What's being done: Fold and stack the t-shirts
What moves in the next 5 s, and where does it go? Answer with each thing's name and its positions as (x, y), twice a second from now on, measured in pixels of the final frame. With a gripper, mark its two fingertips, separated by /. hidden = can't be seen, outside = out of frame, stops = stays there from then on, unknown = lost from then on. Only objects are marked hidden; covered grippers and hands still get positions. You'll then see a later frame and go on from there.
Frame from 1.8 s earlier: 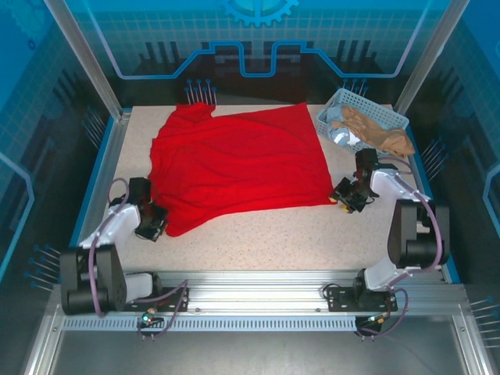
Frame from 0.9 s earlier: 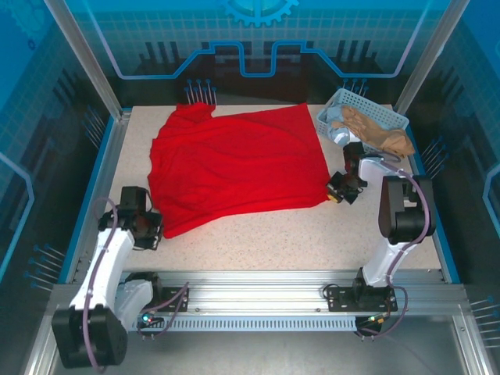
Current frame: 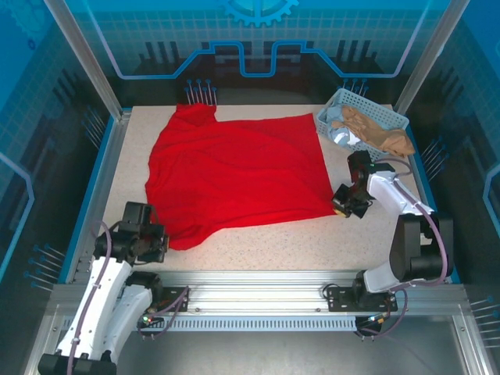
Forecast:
red t-shirt: (234, 174) (234, 168) (234, 161) (234, 157) (233, 154) (233, 154) (233, 154) (233, 154) (234, 160) (236, 171) (239, 183)
robot's left gripper: (166, 242)/(166, 242) (163, 187)/(163, 187) (160, 162)/(160, 162) (161, 147)/(161, 147) (161, 140)/(161, 140) (157, 148)/(165, 139) (149, 199)/(157, 186) (150, 207)/(156, 195) (150, 193)/(150, 193) (146, 200)/(146, 200) (144, 227)/(145, 226)
robot's right gripper: (339, 213)/(339, 213) (336, 191)/(336, 191) (331, 172)/(331, 172) (325, 160)/(326, 160) (324, 156)/(324, 156) (317, 154)/(324, 158) (322, 175)/(332, 182) (321, 181)/(330, 189) (326, 182)/(327, 183) (330, 192)/(331, 192) (340, 223)/(341, 224)

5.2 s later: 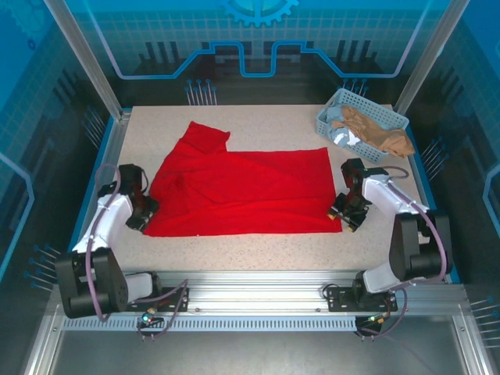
red t-shirt: (240, 189) (240, 189) (240, 189) (240, 189) (240, 188) (240, 187) (240, 187) (240, 186) (239, 186) (238, 191) (230, 205)
robot's left gripper: (145, 224)/(152, 214) (181, 211)/(189, 202) (190, 213)/(194, 208) (196, 197)/(197, 197) (217, 176)/(218, 176) (205, 177)/(210, 174) (184, 179)/(184, 179) (177, 174)/(180, 171) (166, 209)/(167, 208) (154, 219)/(155, 218) (142, 226)/(145, 222)
robot's right gripper: (334, 219)/(346, 227) (297, 187)/(310, 193) (296, 189)/(308, 194) (296, 189)/(308, 195) (296, 187)/(307, 192) (297, 189)/(307, 194) (303, 193)/(309, 197) (307, 193)/(314, 198) (310, 207)/(319, 212) (311, 211)/(320, 215) (309, 226)/(321, 229)

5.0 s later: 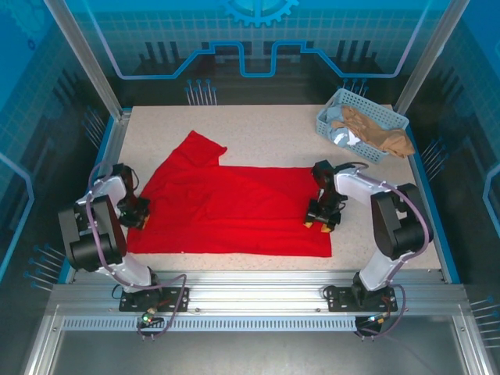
red t-shirt: (230, 205) (230, 205) (230, 205) (230, 205) (230, 205) (230, 206) (229, 206) (230, 208) (232, 217) (231, 222) (230, 223)
robot's left gripper: (143, 226)/(145, 222) (175, 133)/(182, 125) (185, 131)/(194, 122) (186, 135)/(195, 126) (185, 138)/(194, 130) (188, 142)/(188, 142) (187, 141)/(187, 141) (177, 144)/(177, 144) (157, 180)/(157, 180) (145, 202)/(145, 202) (141, 213)/(141, 213)
robot's right gripper: (309, 226)/(321, 230) (315, 161)/(327, 167) (315, 158)/(325, 163) (318, 166)/(322, 167) (318, 167)/(318, 167) (317, 167)/(318, 167) (316, 165)/(317, 166) (320, 162)/(321, 162) (323, 178)/(323, 178) (326, 197)/(326, 197) (326, 204)/(327, 204)

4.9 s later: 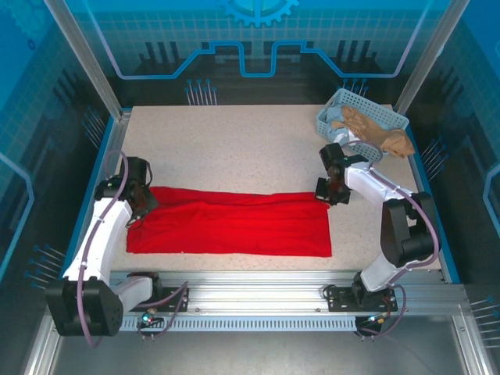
red t-shirt: (230, 223) (230, 223) (230, 223) (230, 223) (231, 224) (232, 225) (232, 226) (233, 227) (233, 226) (235, 222) (242, 203)
robot's left gripper: (141, 211)/(141, 211) (141, 222)/(141, 222) (145, 233)/(145, 233) (145, 234)/(145, 234) (145, 234)/(145, 233) (146, 233)/(146, 233) (144, 241)/(151, 234) (150, 194)/(160, 185) (149, 195)/(157, 189) (151, 192)/(151, 192) (161, 179)/(161, 179)
robot's right gripper: (326, 201)/(326, 201) (325, 206)/(332, 208) (325, 207)/(332, 210) (325, 220)/(334, 229) (327, 222)/(327, 222) (332, 222)/(332, 222) (333, 232)/(335, 234) (322, 200)/(329, 206) (318, 204)/(324, 209) (328, 203)/(328, 203) (330, 183)/(330, 183)

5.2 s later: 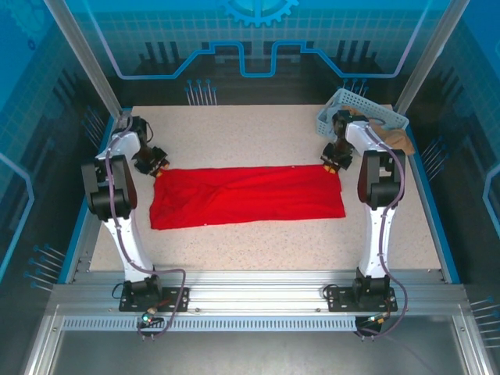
robot's left gripper: (161, 173)/(165, 169) (188, 166)/(198, 161) (200, 185)/(209, 183) (204, 188)/(204, 188) (214, 201)/(214, 201) (222, 217)/(230, 212) (186, 200)/(194, 194) (169, 215)/(176, 206) (169, 210)/(176, 202) (173, 207)/(179, 202) (175, 199)/(175, 199)
robot's right gripper: (328, 170)/(330, 172) (299, 158)/(310, 164) (283, 163)/(294, 168) (283, 163)/(294, 168) (283, 165)/(294, 170) (284, 170)/(294, 176) (286, 179)/(294, 183) (281, 183)/(290, 187) (281, 183)/(290, 187) (273, 177)/(283, 183) (273, 178)/(283, 183)

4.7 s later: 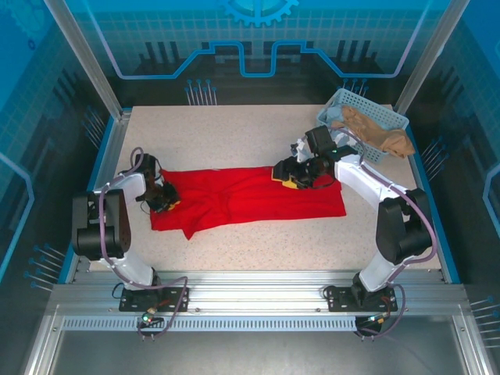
red t-shirt: (245, 197) (245, 196) (245, 195) (245, 195) (245, 195) (243, 190) (243, 189) (261, 185) (275, 182) stops
robot's left gripper: (175, 205)/(178, 203) (173, 192)/(173, 192) (172, 181)/(172, 181) (160, 185)/(167, 181) (181, 190)/(182, 189) (178, 176)/(180, 174) (204, 191)/(206, 188) (227, 161)/(229, 158) (263, 146)/(265, 143) (262, 143)/(265, 139) (245, 132)/(250, 126)
robot's right gripper: (272, 178)/(283, 183) (273, 178)/(282, 183) (273, 178)/(282, 183) (275, 181)/(285, 186) (297, 178)/(305, 181) (309, 176)/(317, 180) (310, 179)/(318, 182) (312, 210)/(321, 214) (283, 233)/(292, 237) (275, 234)/(284, 239) (266, 217)/(279, 222)

